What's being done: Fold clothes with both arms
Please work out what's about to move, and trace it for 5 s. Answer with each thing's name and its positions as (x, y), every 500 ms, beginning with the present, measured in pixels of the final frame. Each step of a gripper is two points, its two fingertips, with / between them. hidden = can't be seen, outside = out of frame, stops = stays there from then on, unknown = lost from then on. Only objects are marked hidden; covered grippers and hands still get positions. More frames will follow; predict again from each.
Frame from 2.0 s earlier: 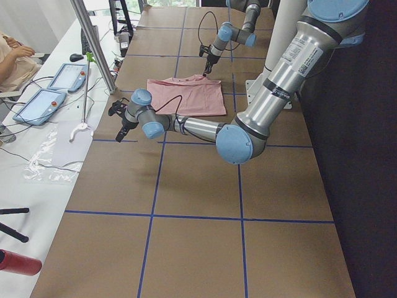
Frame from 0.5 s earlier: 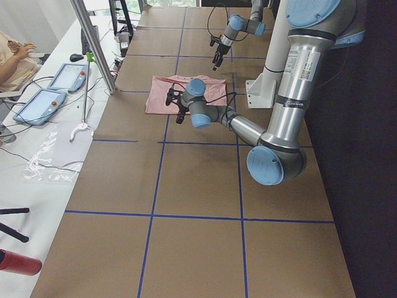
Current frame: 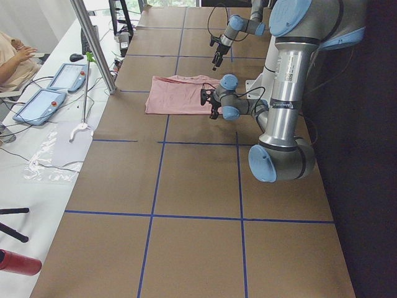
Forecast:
robot's left gripper: (211, 117)/(210, 104) (219, 115)/(218, 103) (223, 116)/(222, 104) (226, 115)/(225, 105) (226, 116)/(225, 107) (226, 113)/(225, 108) (226, 110)/(226, 110) stops
robot's right gripper: (214, 71)/(213, 64) (214, 71)/(213, 64) (214, 71)/(214, 64) (214, 71)/(214, 64) (214, 71)/(214, 64) (214, 71)/(214, 65) (215, 72)/(214, 65) (218, 79)/(218, 72) (218, 84)/(218, 79) (218, 85)/(219, 80) (219, 85)/(219, 82)

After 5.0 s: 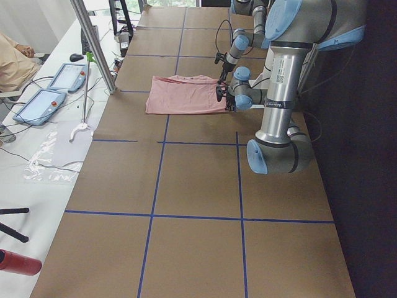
pink shirt: (186, 96) (197, 93) (208, 91) (216, 89) (212, 92) (209, 94) (206, 95) (204, 93) stops
robot's left gripper: (226, 110)/(226, 109) (227, 107)/(227, 107) (238, 85)/(238, 85) (241, 78)/(241, 78) (219, 87)/(219, 87) (207, 96)/(207, 96) (194, 103)/(194, 103) (172, 112)/(175, 104) (168, 111)/(173, 99) (157, 117)/(166, 106) (136, 143)/(151, 132)
robot's right gripper: (219, 85)/(219, 82) (219, 82)/(219, 82) (226, 61)/(226, 60) (230, 54)/(230, 53) (213, 66)/(213, 66) (198, 75)/(199, 74) (191, 79)/(191, 78) (177, 79)/(178, 73) (173, 73)/(174, 64) (171, 51)/(171, 44) (173, 23)/(171, 17)

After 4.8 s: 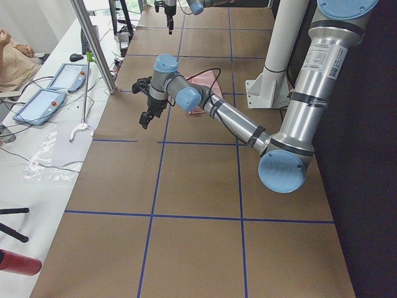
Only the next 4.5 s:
robot's left gripper: (144, 129)/(157, 118) (140, 167)/(154, 154) (149, 192)/(161, 175) (177, 211)/(186, 190) (185, 215)/(194, 193) (182, 212)/(191, 191) stops
robot's right gripper: (171, 35)/(169, 28) (184, 14)/(181, 9) (199, 9)/(197, 4) (201, 2)/outside (204, 1)/outside (207, 2)/outside stops

